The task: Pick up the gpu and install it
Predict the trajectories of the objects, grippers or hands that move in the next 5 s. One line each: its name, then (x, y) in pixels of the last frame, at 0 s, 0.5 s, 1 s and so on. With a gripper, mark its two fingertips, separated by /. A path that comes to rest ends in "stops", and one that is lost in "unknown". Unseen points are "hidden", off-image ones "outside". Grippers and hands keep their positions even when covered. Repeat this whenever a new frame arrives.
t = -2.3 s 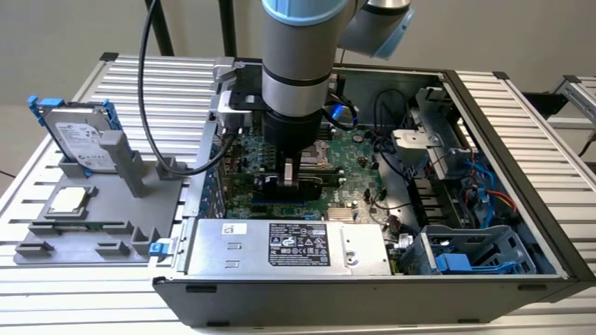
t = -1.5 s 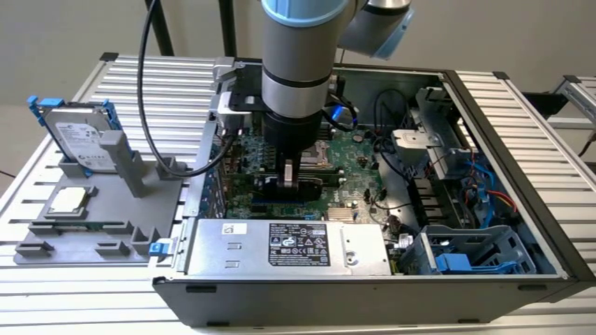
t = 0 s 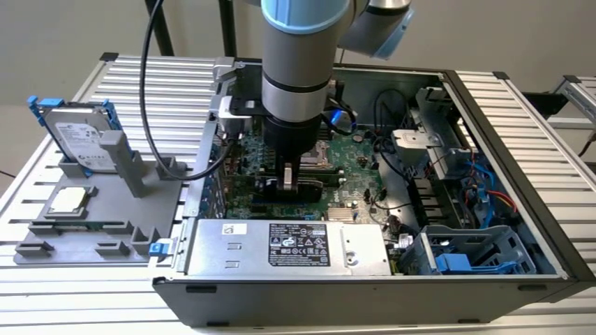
robot gripper: (288, 195)/(288, 186) (288, 195)/(288, 186) (287, 196)/(287, 188) (287, 199)/(287, 188) (287, 198)/(288, 179) (288, 194)/(289, 167) (288, 185)/(289, 156) (289, 179)/(290, 151) (289, 175)/(290, 153) (289, 171)/(290, 155) (290, 167)/(290, 158)

